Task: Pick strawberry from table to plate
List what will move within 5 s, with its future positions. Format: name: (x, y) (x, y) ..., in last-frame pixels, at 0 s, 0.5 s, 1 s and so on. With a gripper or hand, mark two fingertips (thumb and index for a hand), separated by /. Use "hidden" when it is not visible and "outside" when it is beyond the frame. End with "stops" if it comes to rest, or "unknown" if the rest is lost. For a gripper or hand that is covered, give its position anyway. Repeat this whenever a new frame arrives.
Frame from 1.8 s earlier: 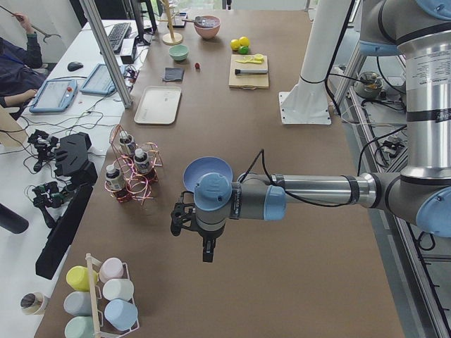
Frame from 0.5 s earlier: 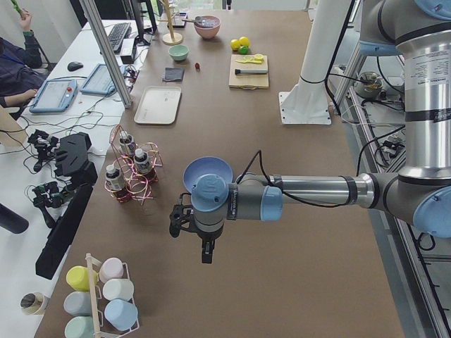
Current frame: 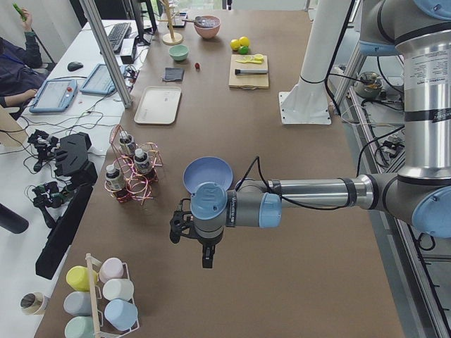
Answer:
blue plate: (208, 175) (208, 175) (208, 175) (208, 175) (208, 175) (208, 175) (208, 175) (208, 175) (209, 164) (210, 146) (211, 128)
left gripper: (207, 268)/(207, 263) (197, 257)/(197, 253) (187, 245)/(188, 242) (187, 230)/(188, 227) (187, 216)/(189, 212) (189, 211)/(191, 206) (192, 211)/(194, 206) (195, 208)/(196, 204) (197, 193)/(198, 189) (198, 171)/(199, 167) (199, 149)/(201, 146)
right gripper: (230, 10)/(230, 8) (229, 9)/(229, 8) (228, 10)/(228, 9) (224, 19)/(224, 17) (220, 27)/(220, 25) (218, 31)/(218, 29) stops
person's left hand: (22, 14)/(20, 8) (20, 13)/(18, 7) (17, 12)/(15, 6) (15, 12)/(12, 7) (13, 13)/(9, 8) (12, 12)/(7, 8) (12, 13)/(6, 8) (9, 14)/(4, 11) (10, 17)/(4, 14) (12, 22)/(7, 17) (15, 26)/(10, 21)

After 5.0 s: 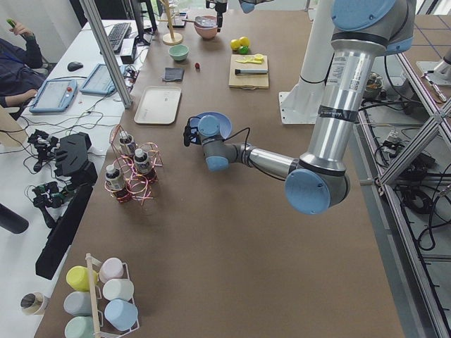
blue plate: (211, 127) (213, 115) (214, 104) stops
left gripper: (199, 147)/(201, 144) (206, 134)/(207, 130) (213, 121)/(213, 118) (211, 124)/(211, 121) (209, 127)/(209, 124) (204, 137)/(205, 134) (203, 142)/(204, 140) (204, 144)/(204, 141) (203, 143)/(204, 141) (203, 143)/(203, 140) (197, 150)/(197, 147)
right gripper: (219, 32)/(219, 30) (219, 32)/(219, 30) (219, 32)/(219, 30) (218, 33)/(218, 31) (216, 36)/(216, 34) (207, 48)/(207, 46) (201, 59)/(201, 57) (196, 68)/(196, 66) (197, 69)/(197, 66) (197, 69)/(197, 67) (198, 72)/(198, 70)
person's left hand: (15, 26)/(10, 21) (16, 40)/(11, 38) (18, 54)/(12, 54) (21, 58)/(21, 60) (24, 61)/(27, 64) (23, 61)/(27, 64) (24, 60)/(28, 64) (24, 60)/(28, 64) (24, 61)/(28, 68) (23, 62)/(28, 72) (20, 56)/(22, 66)
person's right hand: (33, 90)/(37, 93) (33, 89)/(38, 91) (33, 87)/(38, 90) (27, 82)/(27, 87) (22, 79)/(19, 84) (22, 79)/(19, 84) (22, 79)/(19, 84) (23, 79)/(20, 84) (27, 83)/(27, 87) (31, 86)/(34, 89) (33, 90)/(38, 91)

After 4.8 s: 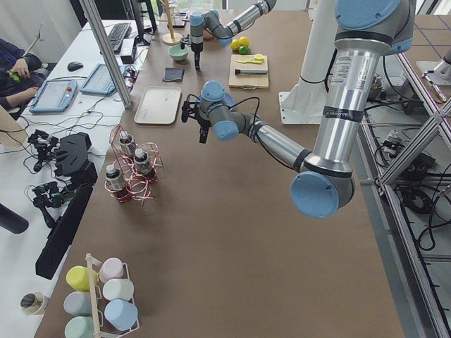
left gripper: (202, 143)/(203, 140) (190, 158)/(191, 154) (178, 172)/(179, 168) (171, 190)/(173, 186) (170, 210)/(172, 206) (169, 231)/(171, 226) (169, 235)/(171, 230) stops
right gripper: (197, 70)/(197, 68) (199, 75)/(199, 72) (201, 79)/(201, 77) (205, 86)/(205, 84) (211, 95)/(211, 93) (217, 104)/(217, 102) (217, 106)/(217, 104) (213, 104)/(214, 102) (205, 95)/(206, 92) (199, 77)/(200, 75) (198, 37)/(198, 35)
person's left hand: (23, 62)/(27, 75) (16, 48)/(16, 55) (9, 34)/(5, 36) (6, 27)/(0, 25) (5, 25)/(0, 22) (4, 22)/(0, 19) (4, 20)/(0, 16) (6, 18)/(1, 14) (14, 17)/(9, 14) (19, 16)/(15, 13) (18, 15)/(15, 11)

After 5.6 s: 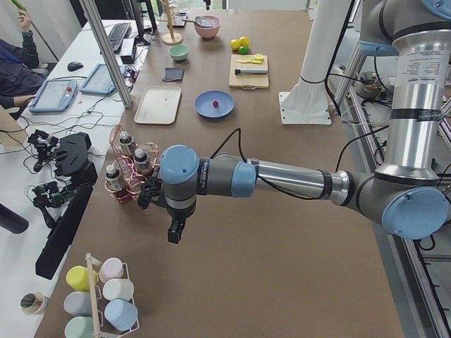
left gripper: (173, 243)/(175, 238) (182, 252)/(184, 247) (192, 261)/(193, 256) (199, 268)/(200, 263) (200, 269)/(200, 264) stops
right gripper: (208, 10)/(208, 8) (216, 10)/(216, 8) (223, 9)/(223, 8) (229, 9)/(229, 8) stops
person's left hand: (22, 14)/(18, 10) (23, 15)/(20, 11) (24, 17)/(22, 12) (25, 18)/(23, 14) (24, 18)/(23, 14) (24, 19)/(23, 15) (25, 19)/(24, 15) (26, 20)/(25, 16) (27, 21)/(27, 17) stops

